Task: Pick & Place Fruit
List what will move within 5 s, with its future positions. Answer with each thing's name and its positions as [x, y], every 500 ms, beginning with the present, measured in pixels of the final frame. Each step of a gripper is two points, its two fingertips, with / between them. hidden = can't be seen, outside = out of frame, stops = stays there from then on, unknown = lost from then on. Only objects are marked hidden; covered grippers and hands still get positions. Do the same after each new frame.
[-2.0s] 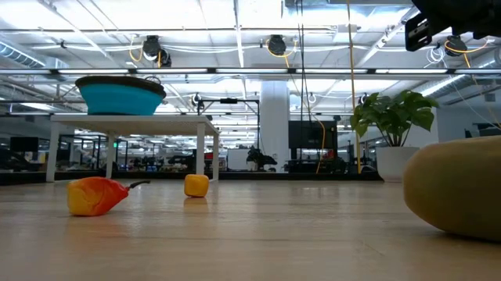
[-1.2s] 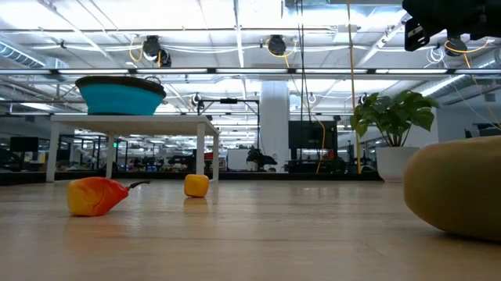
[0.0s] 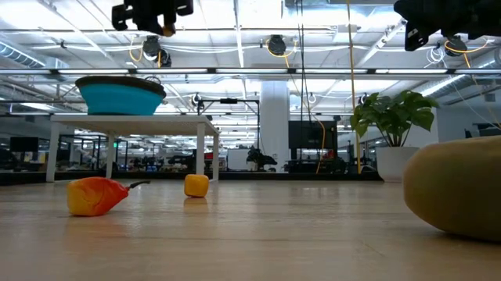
small orange fruit: [168, 30] [162, 63] hidden [139, 78] hidden hidden hidden hidden hidden hidden hidden
robot's left gripper: [167, 32]/[175, 30] [164, 67]/[171, 65] [159, 90]/[166, 87] [141, 84]/[149, 81] [140, 99]/[148, 99] [141, 101]/[149, 100] [137, 99]/[152, 98] [140, 75]/[156, 67] [166, 51]/[180, 35] [182, 47]/[199, 26] [178, 86]/[205, 66]
robot's right gripper: [394, 8]/[394, 8] [394, 9]/[394, 9] [388, 15]/[388, 15] [387, 16]/[387, 16] [387, 16]/[387, 16] [387, 16]/[387, 16] [387, 16]/[387, 16] [387, 16]/[387, 16] [387, 16]/[387, 16] [393, 24]/[393, 24] [398, 25]/[398, 25]

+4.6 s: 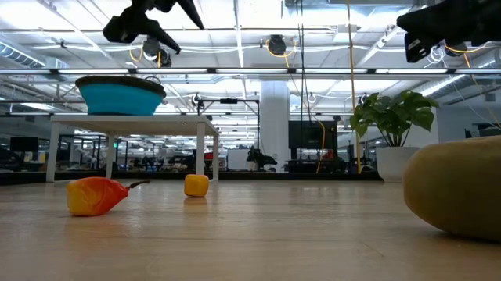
yellow fruit cube: [196, 185] [196, 185] [196, 185] [196, 185] [196, 185] [196, 185] [195, 185] [220, 163] [252, 61] hidden hidden
robot's left gripper: [183, 52]/[202, 29] [177, 97]/[205, 78] [181, 148]/[215, 132] [181, 167]/[215, 153] [185, 182]/[220, 168] [184, 197]/[220, 184] [183, 198]/[215, 187] [219, 176]/[233, 168] [251, 76]/[262, 64] outside outside

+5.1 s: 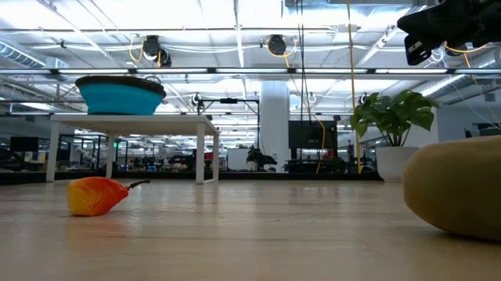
yellow fruit cube: hidden hidden hidden [224, 50] [175, 61] [143, 72] hidden hidden hidden hidden hidden
robot's left gripper: outside outside [266, 16]/[271, 1] [226, 53]/[232, 44] [174, 63]/[182, 57] [135, 81]/[145, 79] [135, 93]/[145, 91] [135, 102]/[145, 101] [133, 102]/[147, 101] [136, 91]/[153, 88] [153, 69]/[169, 59]

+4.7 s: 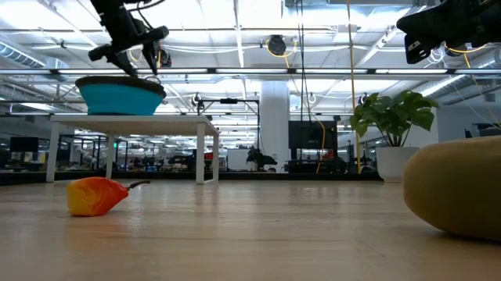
red and yellow pear: [98, 196] [98, 196] [98, 196] [98, 196] [98, 196] [98, 196] [98, 196] [98, 196] [98, 195] [105, 180] [125, 137]
robot's left gripper: [141, 80]/[158, 75] [158, 63]/[175, 50] [150, 43]/[169, 21] [145, 48]/[171, 17] [147, 76]/[176, 25] [110, 147]/[131, 121] [94, 190]/[111, 178] [84, 216]/[96, 214] [89, 216]/[102, 216] [95, 216]/[102, 216] [185, 61]/[192, 45]

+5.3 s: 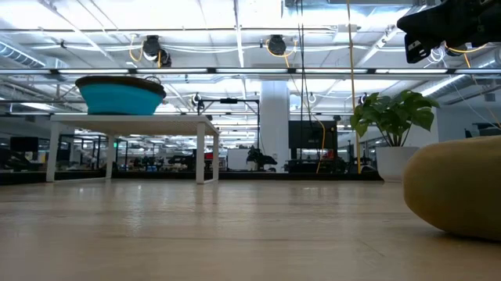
red and yellow pear: hidden hidden hidden hidden hidden hidden [198, 8] [203, 29] [188, 54] [161, 62] hidden
robot's left gripper: outside outside outside outside outside outside [195, 8]/[204, 9] [206, 31]/[214, 33] [187, 54]/[194, 55] [156, 70]/[164, 70] [146, 88]/[153, 87]
robot's right gripper: [398, 25]/[398, 25] [398, 25]/[398, 25] [398, 25]/[398, 25] [398, 25]/[398, 25] [398, 25]/[398, 25] [398, 25]/[398, 25] [398, 25]/[398, 25] [397, 26]/[397, 26] [397, 26]/[397, 26] [397, 26]/[397, 26] [388, 34]/[388, 34]

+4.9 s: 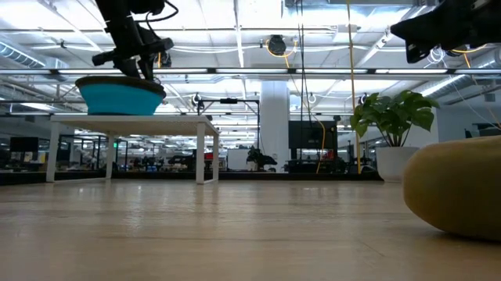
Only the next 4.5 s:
robot's left gripper: [146, 88]/[153, 86] [143, 91]/[151, 89] [141, 92]/[151, 89] [140, 90]/[157, 86] [146, 67]/[163, 55] [153, 46]/[170, 26] [129, 41]/[151, 16] [57, 69]/[89, 53] outside/[15, 86] outside

